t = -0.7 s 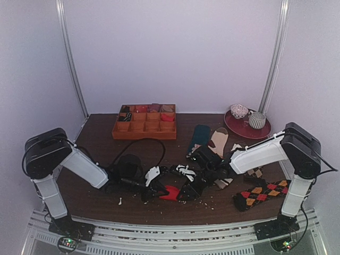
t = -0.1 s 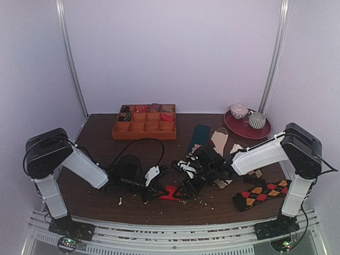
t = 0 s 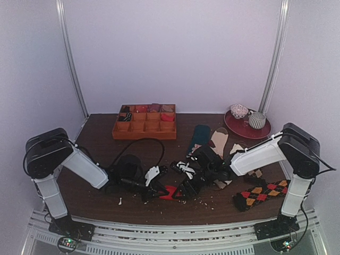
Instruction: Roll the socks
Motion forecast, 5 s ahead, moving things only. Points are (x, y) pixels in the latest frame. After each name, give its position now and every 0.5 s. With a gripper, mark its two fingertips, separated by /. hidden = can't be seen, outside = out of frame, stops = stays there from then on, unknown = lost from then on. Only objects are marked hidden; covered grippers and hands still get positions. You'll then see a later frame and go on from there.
rolled red sock: (170, 193) (171, 193) (172, 194) (166, 144) (165, 126) (166, 123) (167, 125) (171, 129) (174, 132) (176, 135) (178, 139)
orange wooden compartment tray: (146, 123) (146, 123) (146, 123) (146, 123) (146, 123) (146, 123) (146, 123) (149, 125) (152, 127) (155, 130) (157, 133)
robot's left gripper: (167, 192)/(167, 193) (167, 192)/(167, 193) (163, 184)/(167, 194) (136, 145)/(151, 160) (105, 129)/(126, 134) (103, 132)/(124, 137) (104, 133)/(125, 138) (103, 135)/(124, 140) (104, 137)/(125, 143) (105, 138)/(126, 145) (105, 140)/(126, 146)
robot's right gripper: (173, 197)/(179, 188) (172, 198)/(175, 193) (173, 196)/(173, 195) (170, 152)/(172, 151) (168, 124)/(169, 124) (171, 125)/(172, 124) (171, 127)/(173, 127) (177, 133)/(178, 132) (179, 136)/(181, 135) (178, 138)/(180, 137) (182, 146)/(183, 146)

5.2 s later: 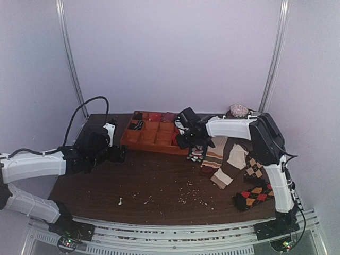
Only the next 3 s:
robot's right gripper: (181, 146)/(183, 145) (178, 145)/(183, 143) (176, 147)/(183, 145) (177, 146)/(185, 144) (180, 138)/(185, 137) (179, 146)/(182, 145) (183, 130)/(190, 128)

